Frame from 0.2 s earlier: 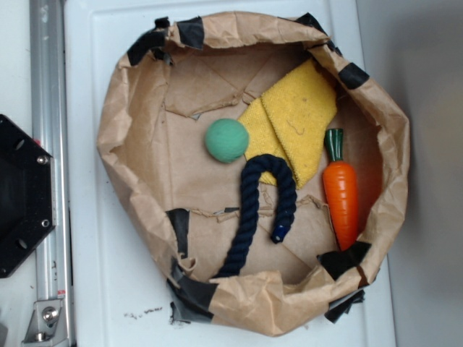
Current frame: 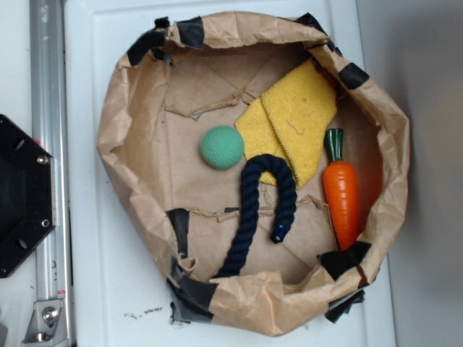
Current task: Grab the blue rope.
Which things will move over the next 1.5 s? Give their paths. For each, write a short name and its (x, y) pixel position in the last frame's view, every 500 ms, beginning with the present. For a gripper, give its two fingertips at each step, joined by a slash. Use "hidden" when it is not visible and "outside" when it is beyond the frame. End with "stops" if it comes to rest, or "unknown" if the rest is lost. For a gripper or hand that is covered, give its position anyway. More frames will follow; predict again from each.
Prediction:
black robot gripper: outside (187, 156)/(195, 286) (231, 181)/(251, 277) (241, 215)/(262, 247)

